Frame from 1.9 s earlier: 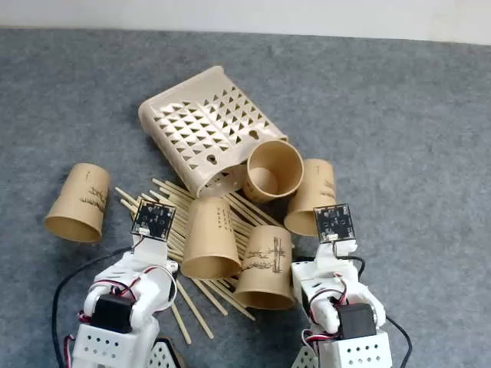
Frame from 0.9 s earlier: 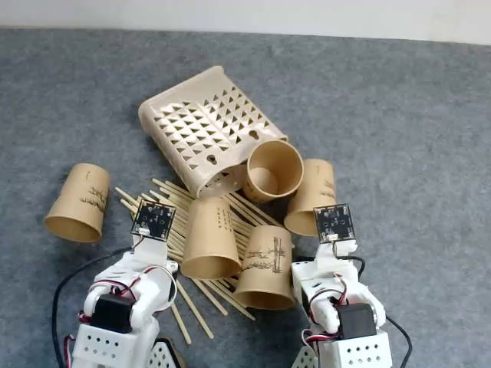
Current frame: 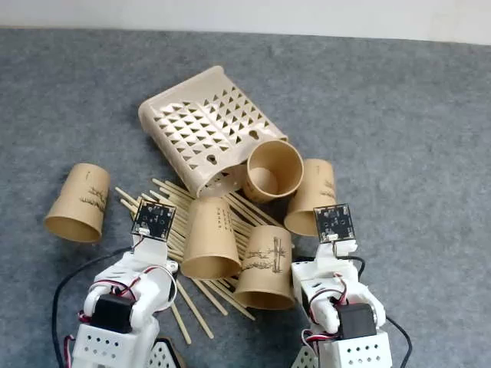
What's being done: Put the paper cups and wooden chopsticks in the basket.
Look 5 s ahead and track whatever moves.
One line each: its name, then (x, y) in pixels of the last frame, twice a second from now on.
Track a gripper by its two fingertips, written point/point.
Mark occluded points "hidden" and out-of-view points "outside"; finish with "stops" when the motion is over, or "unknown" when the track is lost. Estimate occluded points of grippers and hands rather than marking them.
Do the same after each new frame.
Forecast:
brown paper cup: (311, 198) (311, 198) (311, 198) (311, 198) (311, 198) (311, 198) (311, 198) (315, 198) (319, 199) (322, 199) (324, 199)
brown paper cup: (272, 172) (272, 172) (272, 172) (273, 172) (275, 171) (275, 171) (274, 173) (273, 190) (273, 207) (274, 213) (276, 213)
brown paper cup: (210, 239) (210, 239) (212, 239) (232, 237) (254, 235) (254, 235) (254, 235) (244, 242) (234, 248) (231, 251) (231, 251)
brown paper cup: (266, 268) (266, 268) (269, 270) (294, 272) (331, 274) (321, 274) (321, 274) (320, 275) stops
right gripper: (313, 262)/(321, 261) (313, 262)/(321, 261) (312, 255)/(319, 254) (315, 219)/(322, 217) (290, 186)/(297, 184) (288, 149)/(296, 147) (279, 147)/(295, 144) (278, 152)/(296, 147) (277, 157)/(297, 151) (279, 149)/(303, 145) (280, 144)/(306, 142)

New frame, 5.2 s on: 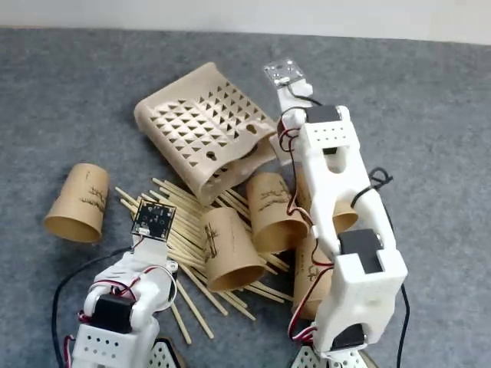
beige plastic basket: (207, 131) (207, 131) (202, 127) (204, 127) (221, 126) (232, 123) (240, 129) (248, 124) (254, 112) (257, 113) (258, 123)
right gripper: (279, 144)/(306, 143) (272, 141)/(297, 136) (267, 137)/(282, 130) (268, 139)/(277, 135) (283, 141)/(291, 140) (290, 135)/(298, 134) (298, 135)/(306, 134) (307, 131)/(315, 130) (309, 123)/(316, 123) (311, 117)/(319, 117) (315, 113)/(323, 113)

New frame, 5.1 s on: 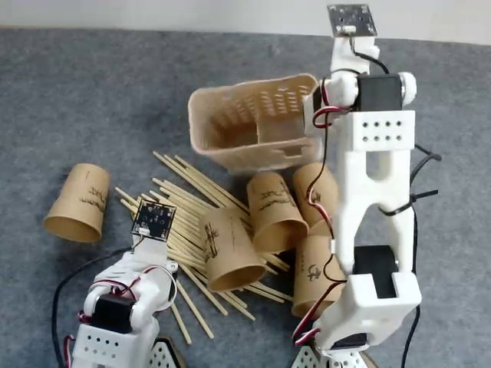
beige plastic basket: (258, 125) (259, 133) (285, 127) (307, 113) (288, 113) (289, 112) stops
brown paper cup: (276, 213) (280, 215) (283, 215) (283, 215) (283, 215) (283, 215) (283, 215) (283, 215) (283, 215) (276, 214) (261, 211)
brown paper cup: (231, 251) (231, 251) (234, 249) (234, 249) (234, 249) (234, 249) (234, 249) (234, 249) (234, 249) (228, 250) (214, 253)
right gripper: (316, 112)/(324, 112) (317, 112)/(325, 112) (338, 110)/(346, 113) (356, 110)/(365, 113) (337, 111)/(349, 113) (338, 117)/(356, 117) (340, 160)/(359, 155) (341, 204)/(361, 193) (342, 228)/(361, 215) (338, 224)/(352, 215) (334, 211)/(342, 208)

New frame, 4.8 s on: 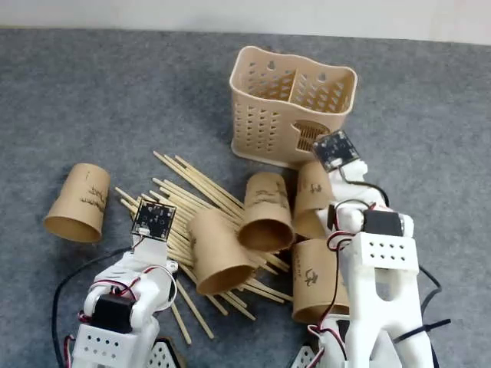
brown paper cup: (318, 200) (309, 188) (317, 183) (332, 143) (341, 99) (331, 100) (327, 95) (321, 87) (320, 89) (318, 97) (318, 97)
brown paper cup: (266, 212) (252, 210) (295, 214) (317, 210) stops
brown paper cup: (219, 252) (208, 255) (227, 246) (225, 248) (219, 251) (221, 250) stops
right gripper: (335, 221)/(344, 216) (332, 197)/(340, 195) (342, 185)/(350, 182) (363, 152)/(373, 149) (374, 113)/(385, 112) (362, 103)/(371, 103) (356, 93)/(365, 93) (347, 76)/(357, 73) (340, 75)/(354, 59) (335, 88)/(349, 65) (337, 124)/(355, 115)

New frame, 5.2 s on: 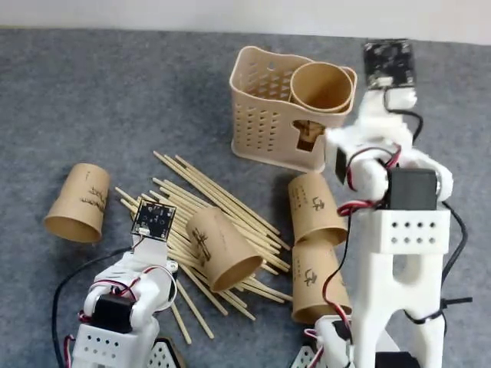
brown paper cup: (316, 211) (316, 211) (316, 211) (317, 208) (316, 209) (314, 210) (316, 207) (312, 193) (306, 176) (300, 160) (312, 122)
right gripper: (338, 138)/(357, 135) (322, 199)/(343, 189) (315, 232)/(337, 216) (319, 233)/(339, 217) (320, 233)/(338, 219) (319, 236)/(333, 222) (320, 227)/(330, 216) (322, 213)/(332, 205) (325, 199)/(334, 194) (328, 185)/(337, 182) (343, 149)/(352, 147)

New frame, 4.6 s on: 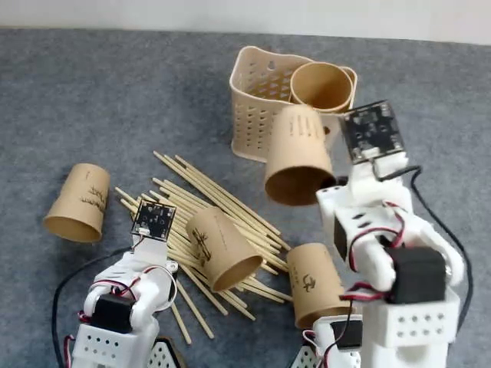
brown paper cup: (299, 156) (315, 114) (317, 107) (306, 104) (292, 182) (288, 200) (288, 200) (285, 197) (279, 196) (288, 173) (307, 135)
right gripper: (328, 182)/(338, 179) (346, 141)/(356, 139) (346, 122)/(356, 120) (345, 107)/(353, 106) (328, 133)/(339, 131) (316, 178)/(335, 175) (303, 207)/(326, 202) (291, 217)/(313, 210) (283, 219)/(298, 212) (290, 204)/(302, 196) (307, 178)/(317, 170)

